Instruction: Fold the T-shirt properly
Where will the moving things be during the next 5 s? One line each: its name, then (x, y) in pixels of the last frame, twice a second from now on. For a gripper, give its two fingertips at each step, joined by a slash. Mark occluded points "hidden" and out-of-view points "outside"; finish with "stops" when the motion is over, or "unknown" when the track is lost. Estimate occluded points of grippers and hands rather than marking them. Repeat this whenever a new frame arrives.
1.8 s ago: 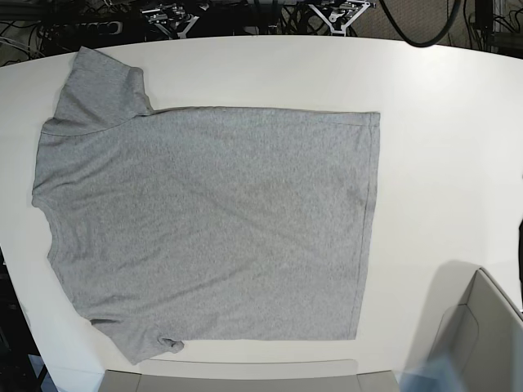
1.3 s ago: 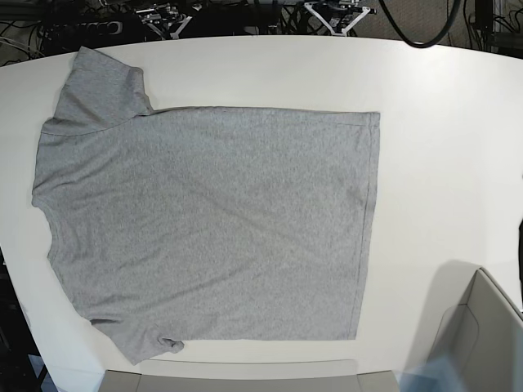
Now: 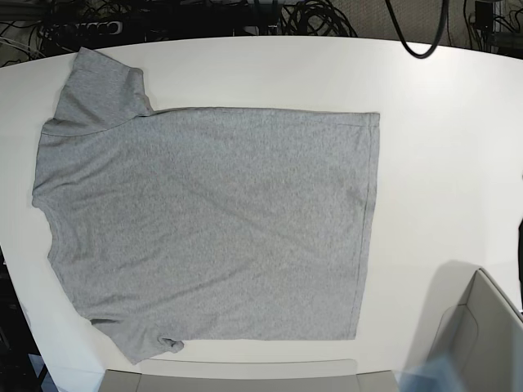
robot's left gripper: outside (408, 36)/(397, 35) (400, 40)/(389, 39) (397, 44)/(385, 42) (396, 43)/(385, 42) (397, 49)/(386, 47) (351, 98)/(335, 96) (398, 114)/(387, 117) (386, 110)/(377, 113) (355, 119)/(346, 121) (359, 111)/(358, 111)
robot's right gripper: outside (92, 43)/(77, 38) (70, 84)/(59, 75) (56, 97)/(45, 87) (70, 94)/(55, 86) (85, 93)/(71, 87) (96, 85)/(81, 81) (97, 82)/(81, 78) (96, 82)/(81, 79) (104, 84)/(88, 81) (106, 67)/(105, 67)

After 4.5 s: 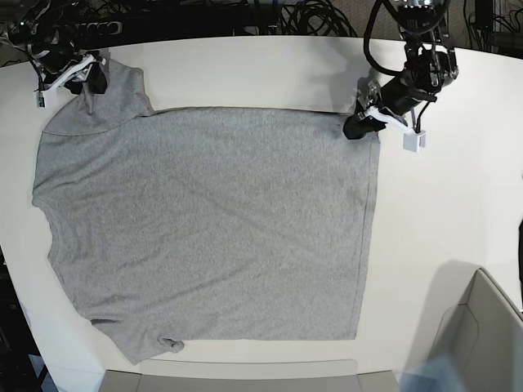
grey T-shirt: (199, 217) (201, 216) (216, 178) (218, 179) (221, 199) (221, 209) (220, 213) (220, 217) (221, 220) stops
robot's left gripper: (355, 119)/(346, 121) (359, 111)/(358, 111) (384, 81)/(383, 81) (390, 96)/(389, 97) (395, 120)/(394, 120) (396, 144)/(395, 144) (394, 165)/(393, 166) (392, 169)/(391, 169) (392, 187)/(391, 187) (389, 192)/(388, 192) (389, 193)/(382, 196)
robot's right gripper: (104, 84)/(88, 81) (106, 67)/(105, 67) (88, 51)/(87, 51) (68, 69)/(67, 69) (56, 115)/(55, 115) (69, 138)/(68, 138) (93, 160)/(92, 160) (75, 190)/(74, 190) (75, 202)/(74, 202) (85, 211)/(84, 211) (91, 227)/(71, 229)

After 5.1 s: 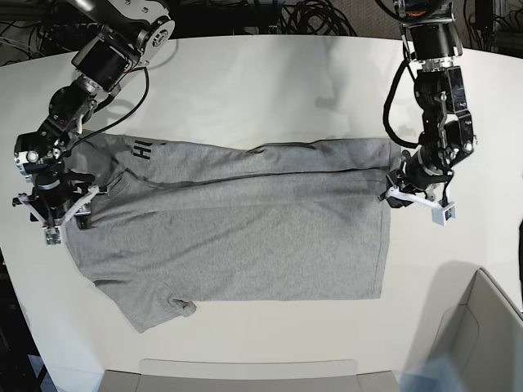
robot's left gripper: (390, 196)/(383, 199) (389, 181)/(382, 184) (384, 184)/(377, 186) (374, 191)/(363, 192) (371, 188)/(360, 188) (368, 186)/(361, 187) (369, 197)/(368, 197) (382, 214)/(381, 214) (383, 200)/(377, 201) (383, 187)/(376, 187) (380, 186)/(373, 186)
robot's right gripper: (82, 225)/(62, 225) (50, 211)/(30, 211) (85, 227)/(65, 229) (49, 202)/(29, 202) (56, 188)/(36, 188) (57, 185)/(37, 186) (57, 185)/(37, 186) (58, 185)/(38, 186) (16, 138)/outside (37, 117)/(21, 111) (13, 174)/outside

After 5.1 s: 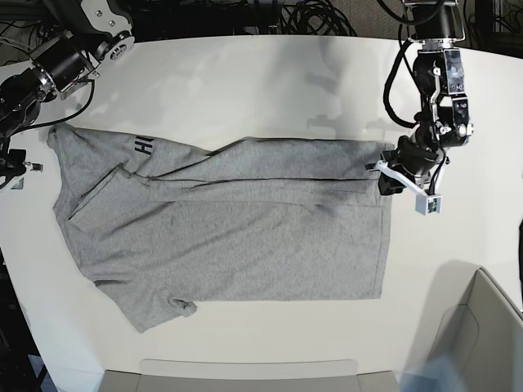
grey T-shirt: (216, 220) (216, 220) (216, 219) (215, 218) (215, 218) (215, 218) (214, 214) (227, 198) (249, 176) (262, 159) (265, 155)
robot's left gripper: (379, 186)/(373, 186) (379, 186)/(373, 186) (378, 176)/(371, 176) (378, 174)/(371, 174) (392, 148)/(374, 148) (384, 155)/(368, 157) (379, 156)/(377, 157) (403, 140)/(401, 140) (434, 106)/(433, 106) (449, 85)/(447, 85) (461, 79)/(449, 78)
robot's right gripper: (13, 181)/outside (55, 143)/(38, 140) (69, 142)/(53, 140) (63, 131)/(47, 128) (60, 130)/(45, 126) (60, 130)/(45, 127) (50, 125)/(46, 124) (47, 99)/(44, 100) (72, 101)/(69, 102) (74, 88)/(70, 89) (73, 87)/(70, 88)

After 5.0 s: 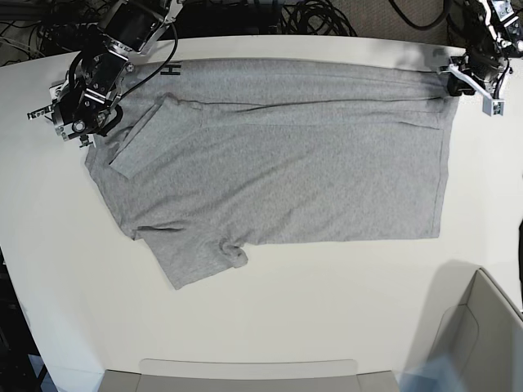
robot's left gripper: (461, 79)/(449, 78) (464, 85)/(449, 83) (471, 108)/(456, 104) (469, 167)/(452, 164) (448, 177)/(431, 174) (447, 177)/(430, 174) (447, 177)/(430, 174) (447, 177)/(430, 174) (438, 210)/(422, 206) (434, 224)/(419, 222) (430, 215)/(416, 214)
robot's right gripper: (73, 87)/(70, 88) (60, 97)/(46, 99) (40, 128)/(25, 130) (84, 224)/(68, 229) (141, 257)/(121, 260) (163, 267)/(145, 267) (161, 268)/(144, 264) (170, 260)/(153, 258) (186, 257)/(169, 255) stops

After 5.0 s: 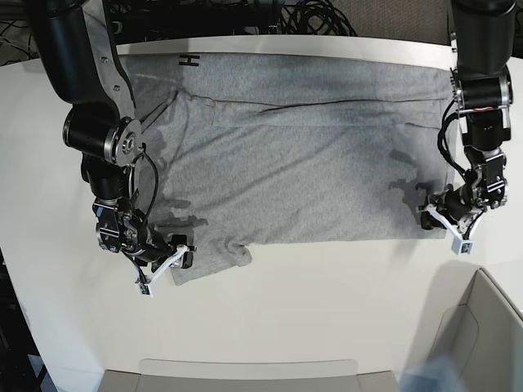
grey T-shirt: (269, 152) (269, 152) (267, 151) (264, 145) (261, 141) (257, 128) (258, 118) (260, 114) (260, 112) stops
robot's left gripper: (430, 215)/(416, 214) (417, 214)/(417, 214) (428, 206)/(427, 206) (438, 205)/(438, 204) (441, 192)/(440, 192) (451, 168)/(450, 168) (447, 144)/(446, 144) (455, 132)/(455, 132) (457, 117)/(456, 116) (454, 104)/(453, 103) (459, 102)/(446, 96)
robot's right gripper: (186, 259)/(169, 258) (181, 258)/(180, 258) (181, 257)/(180, 257) (187, 265)/(186, 266) (168, 247)/(167, 247) (143, 218)/(142, 218) (128, 182)/(127, 182) (125, 162)/(124, 162) (123, 155)/(122, 155) (126, 122)/(125, 122) (133, 108)/(130, 110)

